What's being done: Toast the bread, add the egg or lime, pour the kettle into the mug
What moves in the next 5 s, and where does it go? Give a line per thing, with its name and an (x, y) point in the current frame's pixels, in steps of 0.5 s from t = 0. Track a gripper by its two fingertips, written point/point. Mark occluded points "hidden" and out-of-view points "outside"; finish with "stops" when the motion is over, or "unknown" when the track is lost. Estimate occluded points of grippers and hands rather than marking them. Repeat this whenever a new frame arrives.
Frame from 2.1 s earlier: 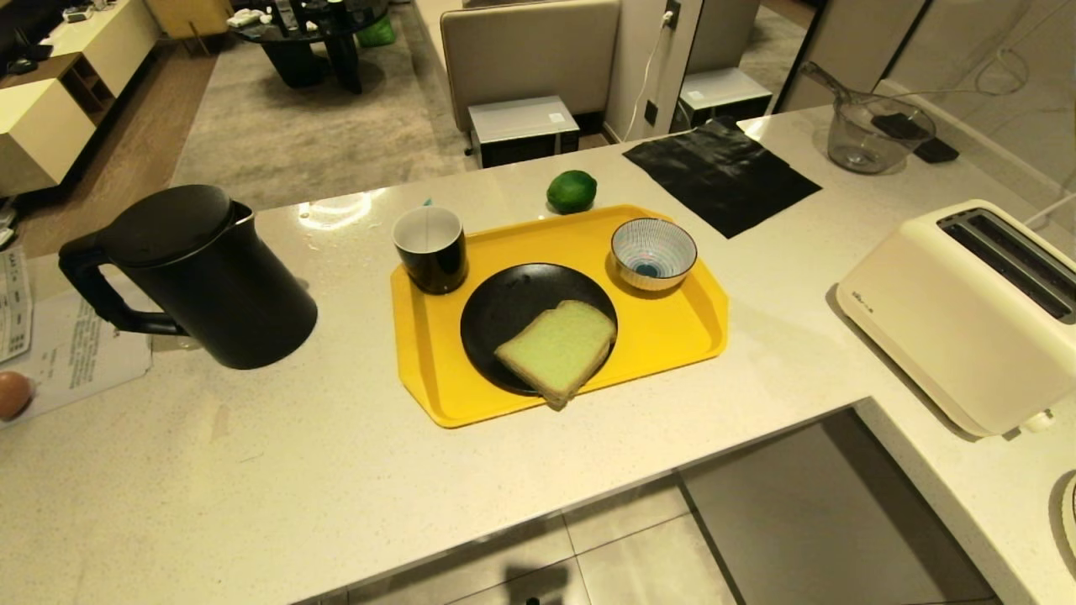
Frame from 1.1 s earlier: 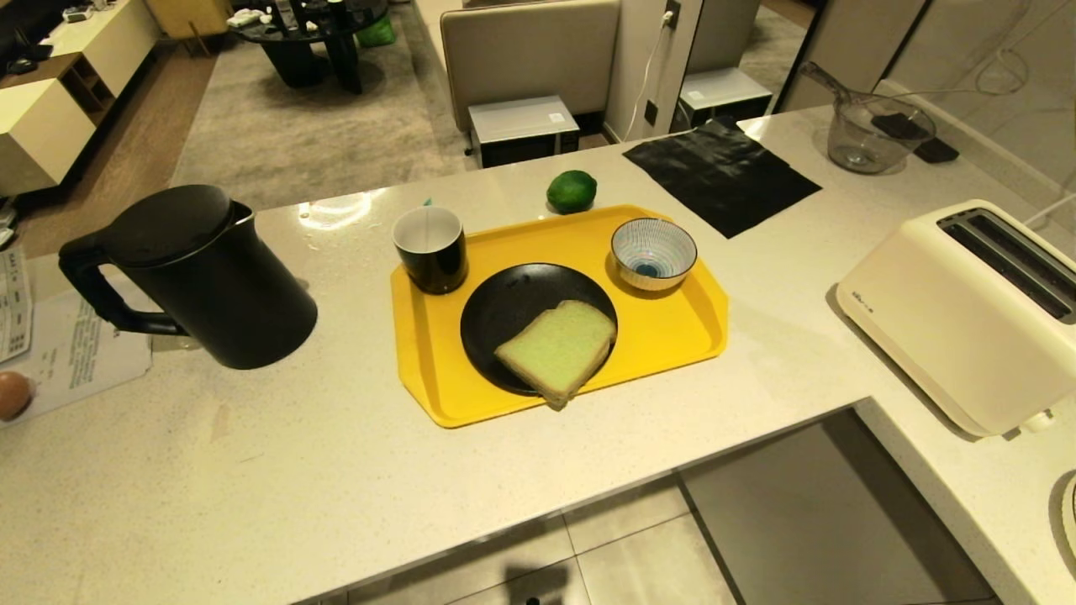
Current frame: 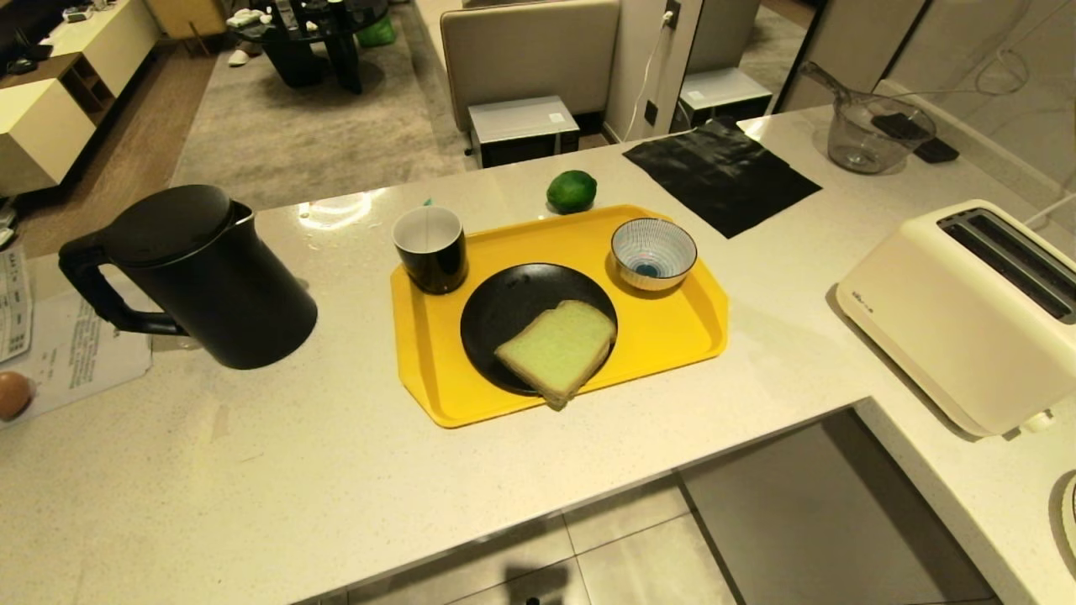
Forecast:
robot's right gripper: outside outside outside outside (1069, 347)/(1069, 347) (903, 382)/(904, 382) (858, 407)/(873, 407) (797, 417)/(842, 415) (701, 418)/(767, 401) (622, 385)/(698, 390) (567, 371)/(644, 392)

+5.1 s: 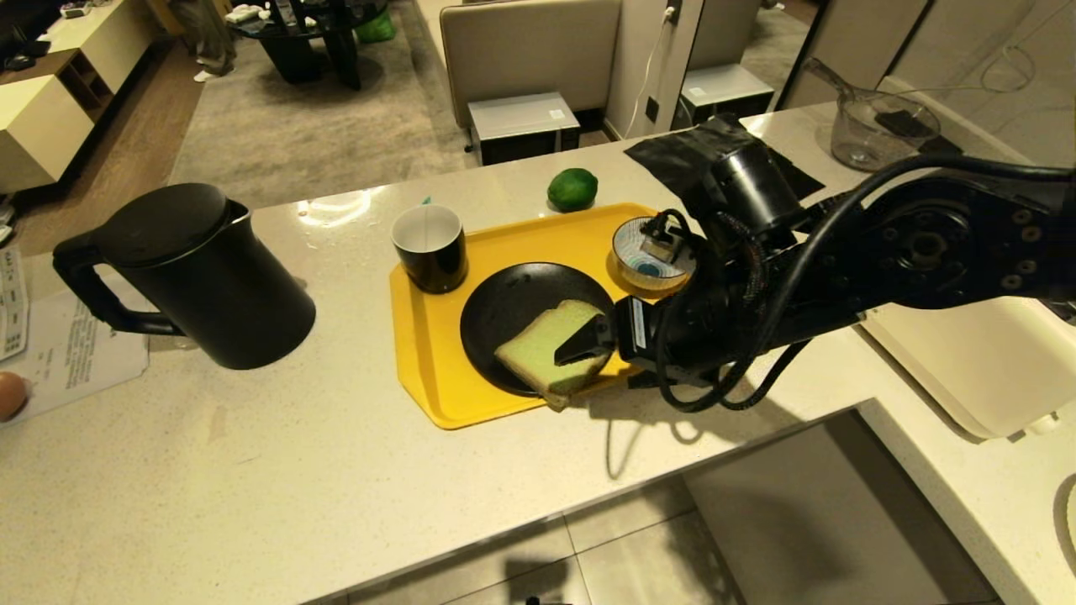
robot's right gripper: (562, 370)/(639, 392) (557, 355)/(627, 378) (565, 344)/(633, 368) (564, 348)/(632, 371) (559, 356)/(628, 378) (542, 374)/(613, 394) (523, 380)/(597, 398) (520, 378)/(594, 396) (517, 382)/(591, 400) (516, 379)/(589, 397) (534, 385)/(576, 395)

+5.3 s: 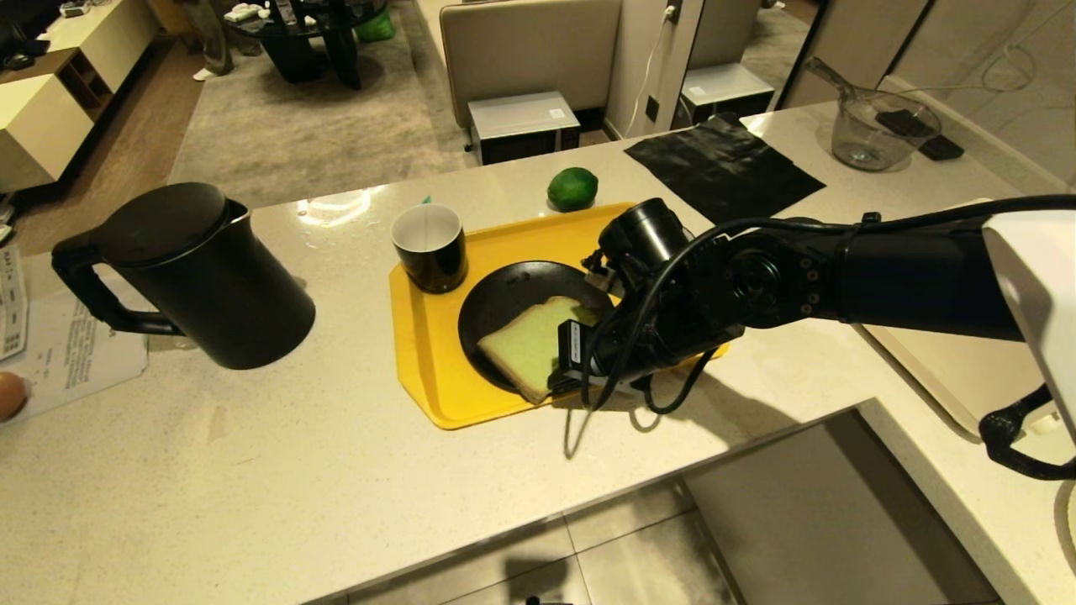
robot's right gripper: (552, 393)/(561, 395) (560, 393)/(561, 394) (572, 357)/(573, 358) (587, 357)/(588, 357) (554, 353)/(555, 353) (523, 337)/(524, 336) (496, 320)/(498, 320) (498, 327)/(500, 326) (500, 339)/(501, 338) (515, 353)/(516, 352) (544, 350)/(545, 350)

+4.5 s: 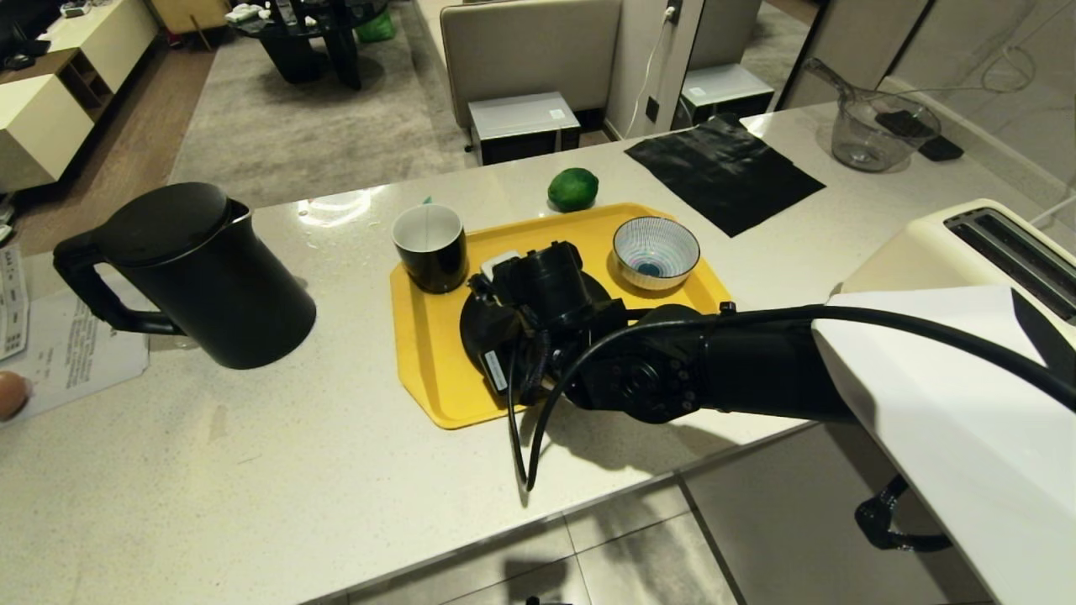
black plate: (536, 326) (547, 323) (557, 320) (567, 318) stops
robot's right gripper: (517, 352)/(518, 352) (546, 350)/(547, 349) (560, 333)/(561, 332) (540, 334)/(541, 334) (521, 350)/(522, 349) (522, 352)/(523, 352) (539, 345)/(540, 345) (558, 347)/(559, 347) (568, 343)/(569, 343) (604, 339)/(605, 338) (656, 333)/(657, 333)

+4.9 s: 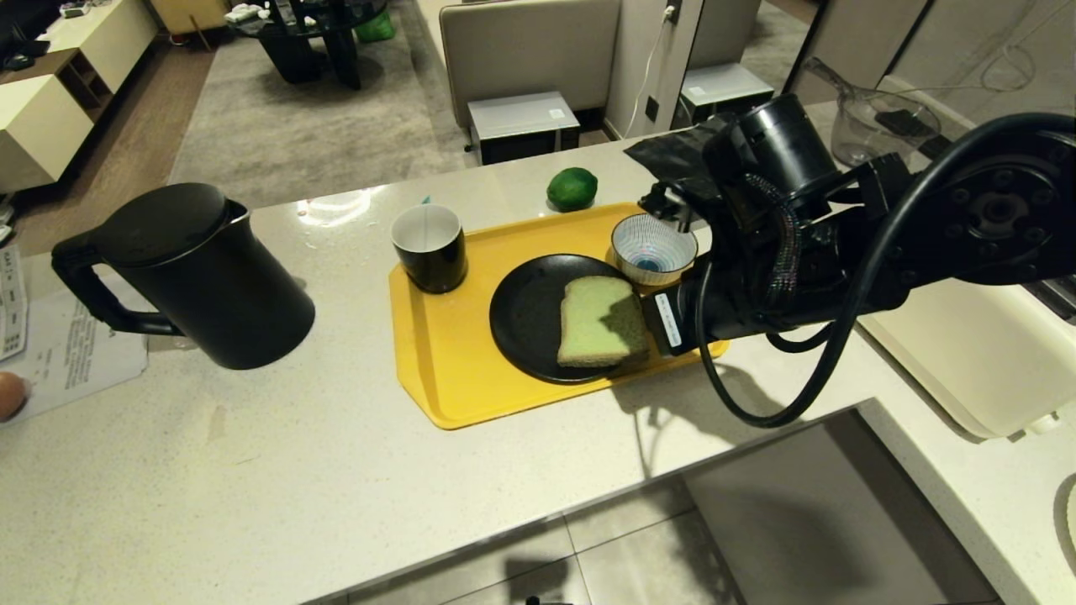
robot's right gripper: (656, 334)/(657, 334) (671, 337)/(672, 337) (689, 353)/(691, 353) (680, 345)/(681, 346) (671, 360)/(694, 363) (650, 342)/(691, 353) (642, 352)/(689, 365) (631, 344)/(681, 361) (623, 342)/(673, 359) (616, 341)/(665, 359) (610, 350)/(660, 367)

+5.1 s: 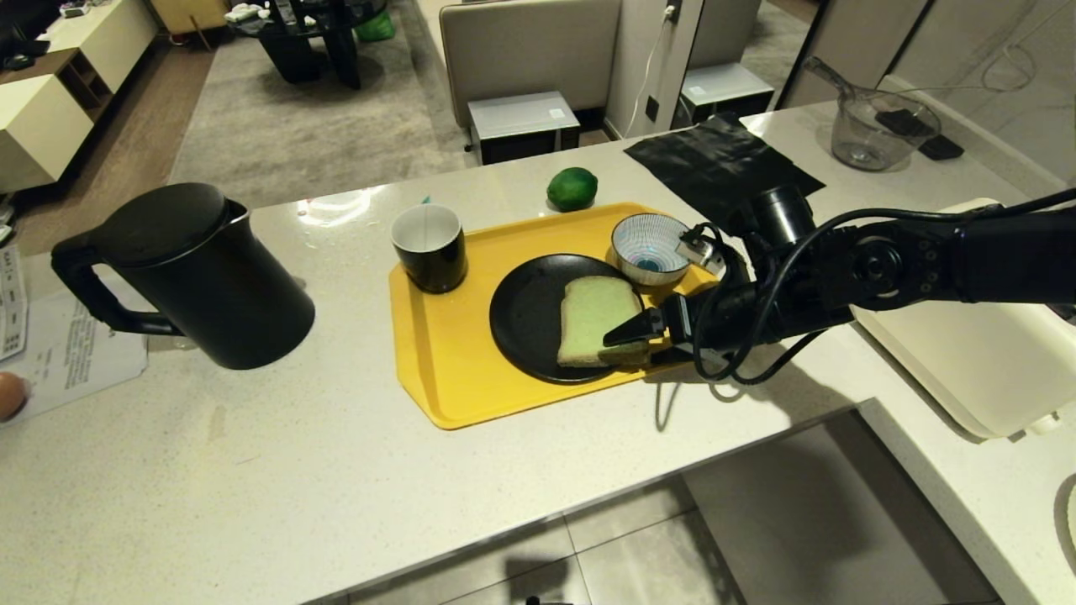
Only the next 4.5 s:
slice of bread: (602, 323) (602, 323) (599, 324) (605, 327) (621, 326) (659, 306) (736, 229) (836, 136) (929, 109) (1022, 83)
robot's right gripper: (610, 350)/(659, 367) (604, 341)/(653, 358) (620, 350)/(643, 358) (640, 369)/(641, 370) (660, 352)/(661, 352) (705, 344)/(706, 345) (769, 267)/(770, 268) (872, 172)/(873, 172) (1008, 146)/(1010, 146) outside

